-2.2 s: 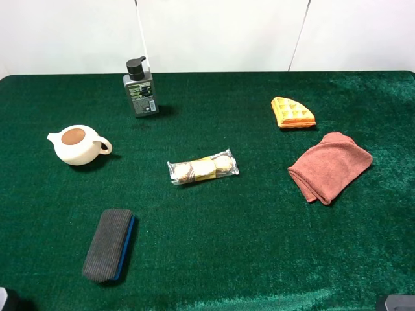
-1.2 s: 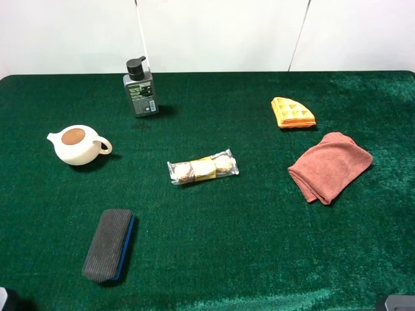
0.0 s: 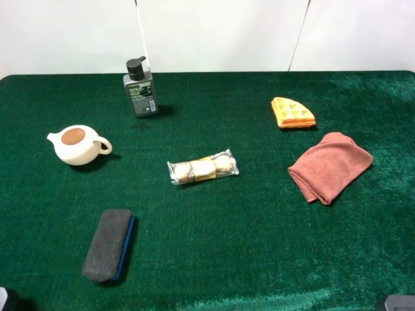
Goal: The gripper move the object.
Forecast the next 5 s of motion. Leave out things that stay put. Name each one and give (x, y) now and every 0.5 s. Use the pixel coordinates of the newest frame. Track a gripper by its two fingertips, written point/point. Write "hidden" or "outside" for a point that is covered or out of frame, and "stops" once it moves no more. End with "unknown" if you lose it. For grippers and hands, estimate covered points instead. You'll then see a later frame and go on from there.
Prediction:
folded reddish-pink cloth: (330, 167) (330, 167) (330, 167) (330, 167) (330, 167) (330, 167) (329, 168) (329, 169) (329, 166) (333, 157) (345, 151)
black robot gripper: outside outside (371, 87)/(414, 115) (343, 102)/(397, 130) (318, 125)/(366, 154) (308, 139)/(354, 167) (302, 157)/(346, 182) (324, 160)/(339, 168) (328, 158)/(339, 165) (334, 147)/(346, 154) (348, 140)/(361, 148)

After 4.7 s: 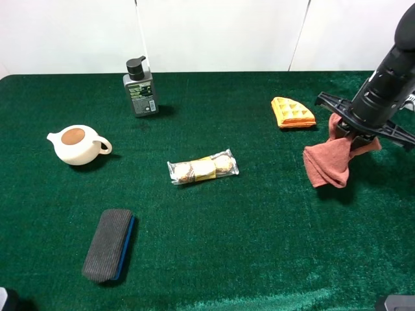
folded reddish-pink cloth: (337, 153) (350, 149) (357, 137) (350, 105) (326, 72) (278, 57) (247, 54) (244, 67) (241, 79) (240, 89) (241, 93)
black robot gripper: (338, 143)/(350, 151) (353, 139)/(366, 147) (362, 124)/(377, 133) (358, 89)/(374, 99) (334, 55)/(351, 64) (283, 43)/(298, 50) (250, 42)/(263, 48) (246, 55)/(259, 60) (242, 67)/(254, 71) (238, 74)/(254, 78) (234, 68)/(265, 71)

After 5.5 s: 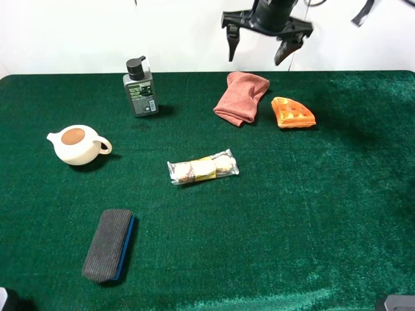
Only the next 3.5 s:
black robot gripper: (231, 62)/(276, 65) (249, 28)/(301, 26) (291, 30)/(353, 25) (347, 37)/(414, 30) outside outside outside outside

